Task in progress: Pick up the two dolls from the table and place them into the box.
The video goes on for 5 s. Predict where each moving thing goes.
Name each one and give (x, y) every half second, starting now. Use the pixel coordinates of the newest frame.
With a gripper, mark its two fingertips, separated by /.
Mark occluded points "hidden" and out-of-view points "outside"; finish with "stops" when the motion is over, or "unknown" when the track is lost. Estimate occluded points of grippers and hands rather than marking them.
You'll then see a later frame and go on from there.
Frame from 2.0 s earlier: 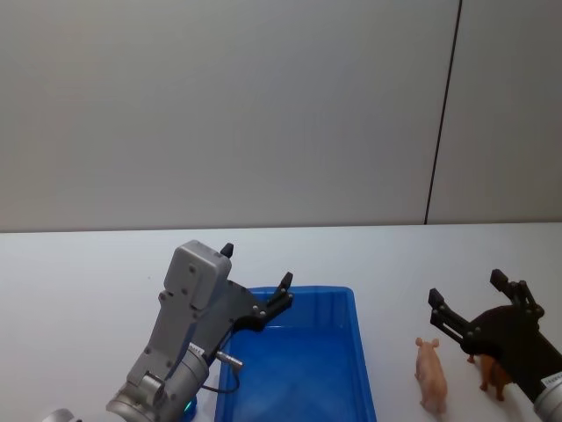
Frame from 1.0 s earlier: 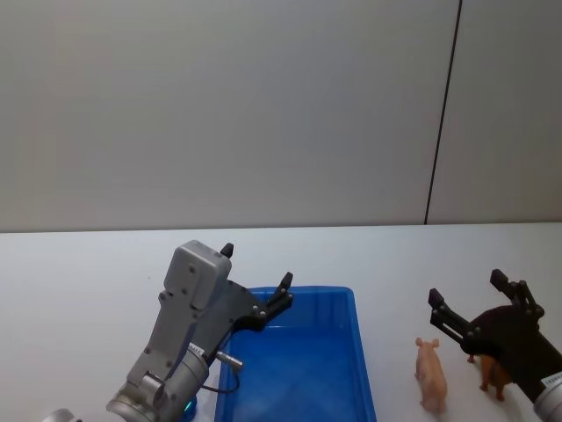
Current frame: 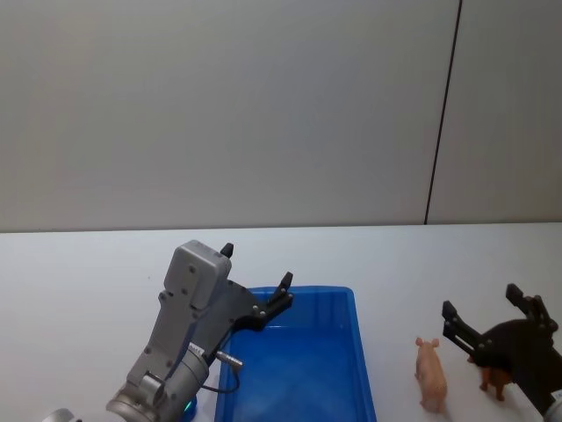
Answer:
brown toy lion: (492, 366) (492, 366) (492, 366) (492, 366) (494, 363) (484, 342) (443, 307) (359, 340) (286, 368) (263, 371) (263, 371)
right gripper: (446, 303)/(510, 286) (468, 326)/(532, 311) (474, 343)/(535, 330) (476, 353)/(525, 343) (483, 355)/(517, 348) (477, 336)/(504, 329) (439, 307)/(465, 295) (378, 314)/(407, 296) (326, 321)/(362, 298) (325, 331)/(373, 302) (356, 335)/(411, 312)

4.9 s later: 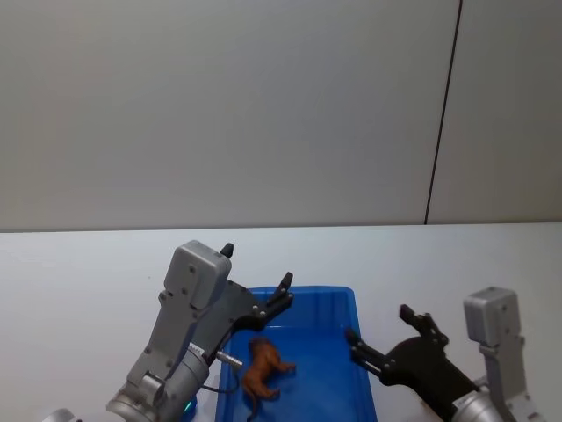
pink toy pig: (430, 375) (430, 375) (430, 375) (430, 375) (429, 371) (410, 337) (368, 335) (291, 378) (288, 398) stops
right gripper: (349, 331)/(403, 307) (386, 348)/(444, 331) (406, 367)/(465, 353) (408, 374)/(455, 365) (418, 373)/(444, 367) (401, 344)/(427, 335) (369, 323)/(398, 311) (316, 316)/(353, 296) (321, 319)/(373, 294) (362, 315)/(418, 297) (387, 316)/(446, 302)

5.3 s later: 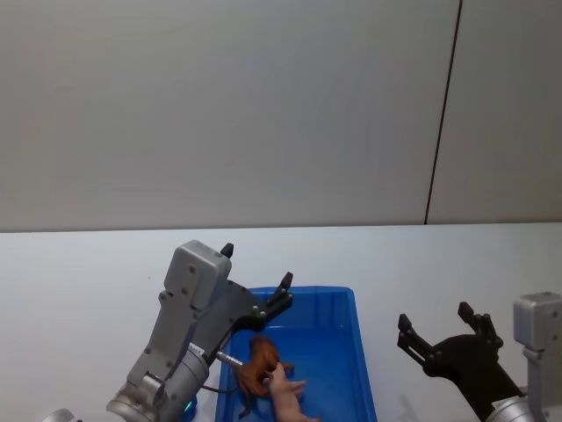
blue toy figure: (178, 404) (178, 404) (178, 404) (178, 404) (178, 404) (178, 404) (178, 404) (178, 395) (178, 385) (184, 379) (215, 385)
left gripper: (230, 245)/(290, 274) (227, 247)/(286, 276) (194, 263)/(255, 292) (164, 286)/(225, 315) (150, 316)/(209, 346) (141, 348)/(198, 377) (145, 372)/(196, 396) (152, 374)/(194, 393) (160, 371)/(191, 384) (174, 363)/(196, 373) (209, 336)/(233, 354)

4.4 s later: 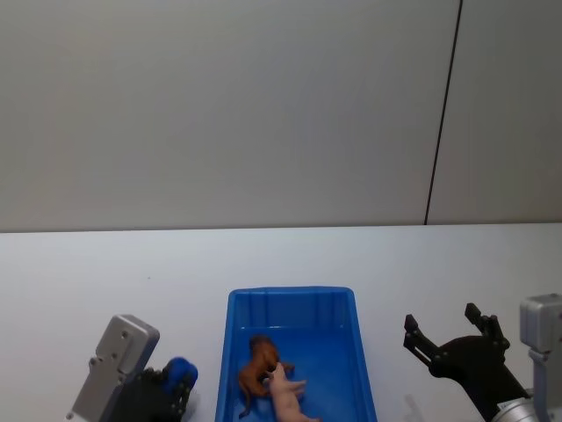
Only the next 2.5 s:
blue toy figure: (178, 377) (209, 384) (239, 391) (263, 398) (261, 406) (258, 414)
left gripper: (167, 368)/(189, 376) (202, 341)/(226, 357) (236, 314)/(263, 339) (267, 293)/(296, 326) (281, 291)/(316, 336) (294, 290)/(335, 347)

